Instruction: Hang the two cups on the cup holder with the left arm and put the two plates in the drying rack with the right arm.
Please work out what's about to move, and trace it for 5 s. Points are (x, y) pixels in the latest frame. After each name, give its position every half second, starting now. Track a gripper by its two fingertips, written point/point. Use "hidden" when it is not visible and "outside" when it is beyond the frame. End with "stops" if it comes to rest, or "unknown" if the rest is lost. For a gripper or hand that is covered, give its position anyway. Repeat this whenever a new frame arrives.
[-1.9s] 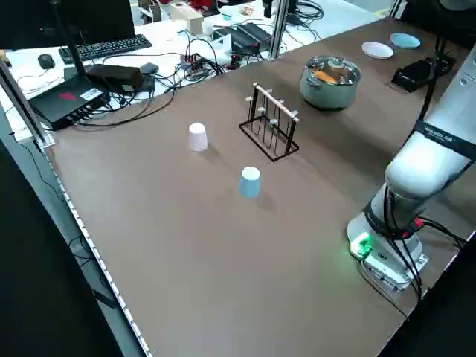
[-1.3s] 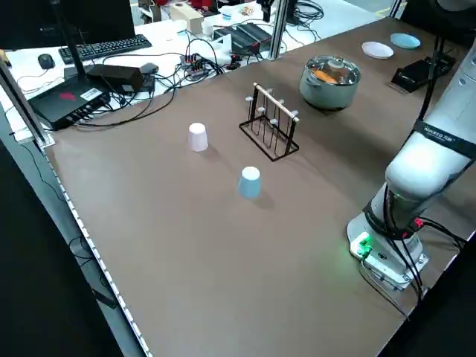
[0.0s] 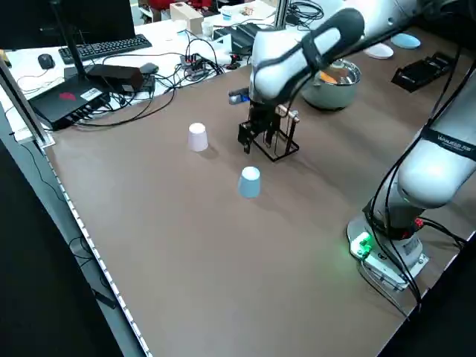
light blue cup: (250, 182) (250, 182) (250, 182) (250, 181) (245, 164) (240, 146) (242, 122) (253, 89) (255, 95) (257, 100) (258, 103)
light blue plate: (405, 41) (405, 41) (405, 41) (406, 40) (409, 33) (412, 25) (419, 20) (433, 18) (438, 34) (438, 42) (438, 49)
robot's left gripper: (267, 146)/(248, 155) (266, 157)/(246, 167) (261, 165)/(242, 177) (261, 172)/(243, 184) (258, 175)/(245, 183) (250, 158)/(237, 165) (250, 96)/(239, 105) (260, 82)/(251, 90) (259, 88)/(252, 96) (262, 92)/(256, 101) (263, 95)/(258, 103)
robot's right gripper: (417, 14)/(409, 17) (417, 30)/(412, 31) (419, 36)/(414, 38) (418, 40)/(414, 41) (416, 38)/(416, 38) (418, 25)/(418, 26) (436, 4)/(436, 4) (449, 0)/(449, 1) (449, 13)/(449, 13) (446, 24)/(446, 25) (446, 32)/(446, 33)

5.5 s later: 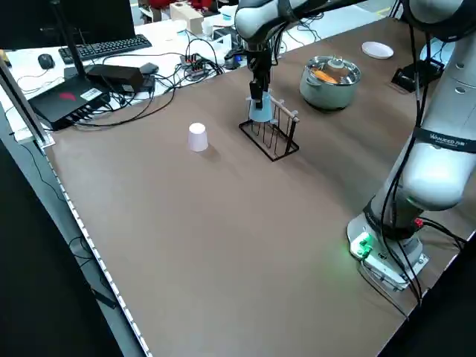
light blue cup: (260, 107) (260, 112) (260, 117) stops
white cup: (198, 137) (198, 137) (198, 137) (198, 137) (198, 137) (199, 131) (200, 121) (201, 111) (214, 97) (228, 82) (236, 82)
robot's left gripper: (264, 99)/(260, 107) (265, 95)/(258, 107) (258, 85)/(250, 97) (221, 85)/(204, 93) (203, 117)/(183, 122) (208, 137)/(189, 144) (206, 137)/(192, 142) (208, 114)/(195, 120) (223, 88)/(212, 96) (236, 79)/(226, 86) (249, 82)/(239, 89)
robot's right gripper: (444, 36)/(443, 36) (445, 31)/(442, 39) (433, 23)/(427, 34) (400, 32)/(392, 38) (394, 43)/(386, 45) (387, 49)/(383, 50) (385, 47)/(385, 47) (396, 26)/(396, 26) (429, 9)/(429, 9) (439, 16)/(439, 16) (439, 18)/(439, 19)

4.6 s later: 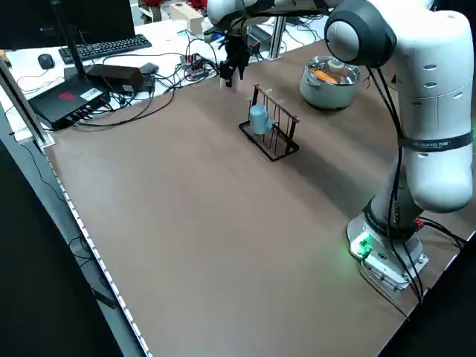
white cup: (231, 79) (237, 83) (244, 87) (249, 91) (250, 93) (250, 96) (251, 99) (251, 101) stops
robot's left gripper: (239, 78)/(229, 86) (251, 84)/(241, 90) (255, 85)/(246, 91) (258, 91)/(250, 96) (258, 93)/(249, 99) (258, 95)/(249, 101) (258, 90)/(246, 98) (252, 78)/(239, 86) (249, 56)/(230, 61) (259, 39)/(238, 42) (265, 22)/(245, 25)
robot's right gripper: (438, 17)/(438, 17) (441, 18)/(441, 18) (443, 26)/(443, 27) (438, 31)/(438, 31) (435, 37)/(435, 38) (434, 36)/(433, 42) (430, 29)/(429, 37) (427, 16)/(423, 21) outside outside outside

